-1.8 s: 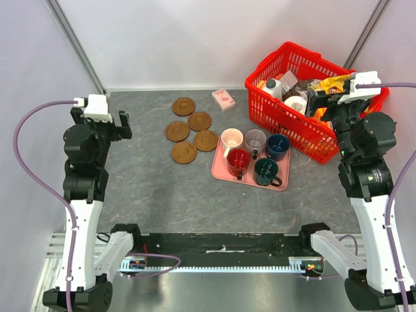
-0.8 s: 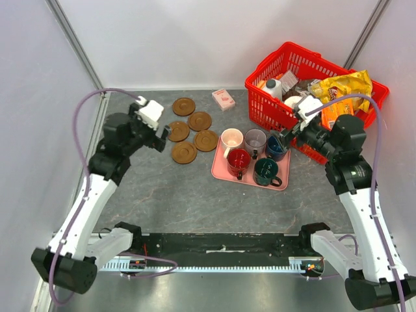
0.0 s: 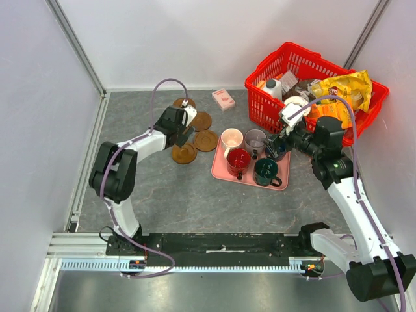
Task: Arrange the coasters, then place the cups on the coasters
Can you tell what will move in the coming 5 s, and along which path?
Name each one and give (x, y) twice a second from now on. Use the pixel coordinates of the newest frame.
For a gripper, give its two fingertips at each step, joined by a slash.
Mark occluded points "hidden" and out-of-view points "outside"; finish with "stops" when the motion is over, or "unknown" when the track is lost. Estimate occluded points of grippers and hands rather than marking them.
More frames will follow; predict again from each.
brown wooden coaster: (177, 131) (166, 130) (155, 129) (149, 127) stops
brown wooden coaster: (184, 153) (184, 153) (184, 153) (184, 153) (184, 153) (183, 154) (168, 157) (152, 160) (127, 155) (123, 154) (123, 153)
robot's left gripper: (163, 126)/(179, 138) (161, 117)/(176, 128) (138, 118)/(155, 127) (133, 116)/(151, 122) (167, 120)/(184, 134) (169, 140)/(184, 154) (161, 139)/(177, 152) (129, 148)/(147, 157) (102, 147)/(121, 153) (102, 144)/(123, 149) (153, 140)/(169, 153)

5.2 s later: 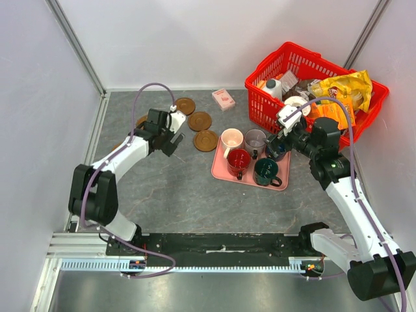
robot's left gripper: (154, 135)/(170, 148) (157, 137)/(173, 148) (157, 139)/(172, 151) (147, 144)/(164, 156) (145, 151)/(161, 163) (151, 146)/(167, 158) (161, 145)/(176, 159) (157, 134)/(172, 146) (162, 115)/(179, 125) (166, 107)/(183, 115) (168, 99)/(184, 107)

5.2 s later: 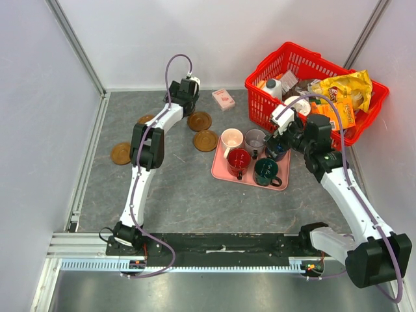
brown wooden coaster: hidden (178, 128) (175, 153) (163, 174) (148, 181) stops
robot's left gripper: (168, 99)/(184, 107) (166, 120)/(180, 129) (161, 146)/(175, 156) (146, 163)/(161, 174) (129, 172)/(145, 182) (127, 173)/(143, 183) (136, 152)/(152, 164) (164, 152)/(177, 166) (168, 151)/(181, 165) (169, 151)/(181, 165) (166, 156)/(179, 170)

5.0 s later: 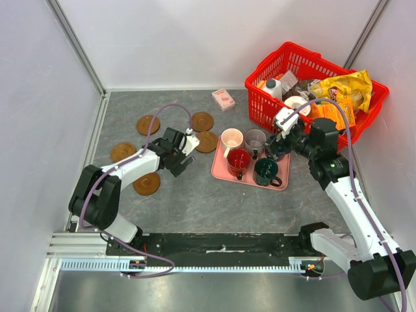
brown wooden coaster: (205, 142) (205, 142) (205, 142) (205, 142) (205, 143) (200, 151) (193, 166) (188, 177) (187, 182) stops
robot's left gripper: (166, 156)/(179, 170) (162, 160)/(175, 174) (164, 149)/(178, 162) (178, 127)/(191, 139) (192, 129)/(205, 141) (187, 135)/(200, 147) (174, 154)/(187, 167) (173, 162)/(185, 176) (173, 170)/(184, 184) (174, 172)/(185, 186) (174, 161)/(186, 175)

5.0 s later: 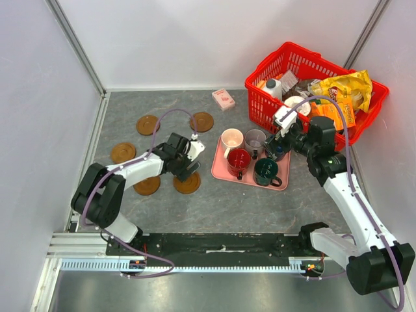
brown wooden coaster: (187, 182) (187, 173) (186, 170) stops
brown wooden coaster: (202, 122) (202, 122) (202, 122) (202, 122) (201, 123) (200, 126) (195, 129) (187, 132) (179, 135) stops
robot's left gripper: (174, 162)/(186, 176) (172, 152)/(185, 165) (172, 136)/(186, 149) (178, 118)/(193, 129) (184, 108)/(199, 118) (187, 111)/(201, 121) (178, 124)/(192, 135) (171, 128)/(186, 139) (160, 122)/(176, 132) (159, 124)/(175, 134) (139, 131)/(160, 142)
robot's right gripper: (261, 143)/(277, 124) (265, 140)/(281, 123) (265, 140)/(282, 123) stops

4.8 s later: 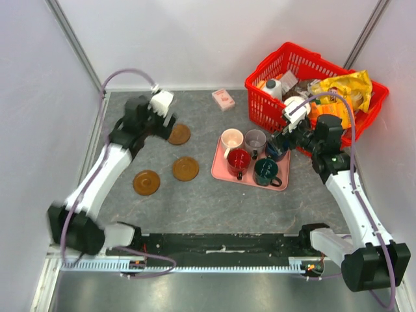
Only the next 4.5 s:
robot's left gripper: (150, 115)/(170, 126) (141, 165)/(160, 175) (148, 160)/(165, 171) (161, 148)/(177, 161) (167, 155)/(182, 168) (168, 152)/(182, 165) (167, 151)/(181, 164) (160, 149)/(176, 161) (157, 149)/(173, 161) (134, 137)/(156, 147)

